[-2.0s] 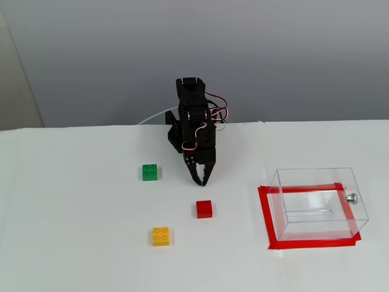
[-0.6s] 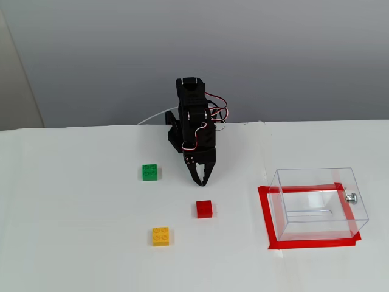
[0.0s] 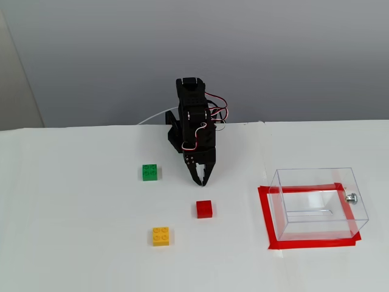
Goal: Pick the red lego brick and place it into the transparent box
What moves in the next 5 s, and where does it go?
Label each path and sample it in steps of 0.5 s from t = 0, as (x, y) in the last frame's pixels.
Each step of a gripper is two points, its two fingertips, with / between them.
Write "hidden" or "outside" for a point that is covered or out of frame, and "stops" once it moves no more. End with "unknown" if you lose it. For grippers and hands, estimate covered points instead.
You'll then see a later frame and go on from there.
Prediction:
gripper: (202, 188)/(202, 188) (202, 188)/(202, 188) (202, 188)/(202, 188) (206, 188)/(206, 188) (207, 190)/(207, 190) (209, 197)/(209, 197) (209, 201)/(209, 201) (206, 204)/(185, 205) (213, 206)/(191, 210) (214, 210)/(193, 214) (214, 214)/(193, 218)

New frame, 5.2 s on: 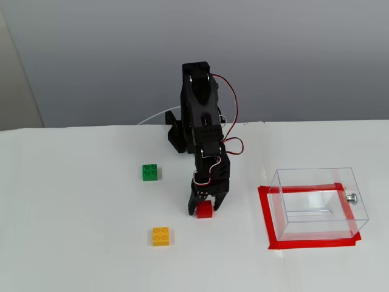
red lego brick: (204, 209) (208, 209) (211, 209) (215, 205) (228, 189) (251, 188) (285, 189) (314, 186) (321, 189) (329, 192) (332, 204)
gripper: (214, 214)/(193, 217) (214, 214)/(201, 216) (215, 215)/(203, 217) (220, 213)/(207, 215) (234, 192)/(221, 196) (259, 191)/(247, 197) (289, 188)/(281, 196) (313, 182)/(307, 191) (326, 185)/(322, 194) (327, 184)/(322, 196) (326, 183)/(316, 208)

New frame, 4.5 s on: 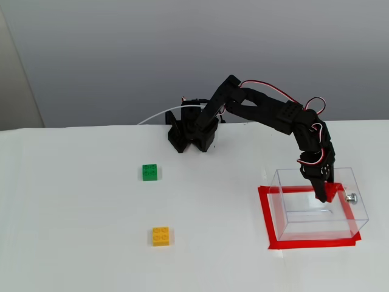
red lego brick: (329, 192) (332, 204) (336, 216) (338, 223) stops
gripper: (327, 184)/(322, 196) (326, 183)/(316, 208) (318, 182)/(317, 183) (318, 177)/(318, 177) (270, 173)/(270, 173) (220, 163)/(220, 163) (205, 168)/(205, 168) (200, 192)/(200, 192) (199, 201)/(199, 201) (198, 189)/(198, 189) (198, 189)/(198, 189)

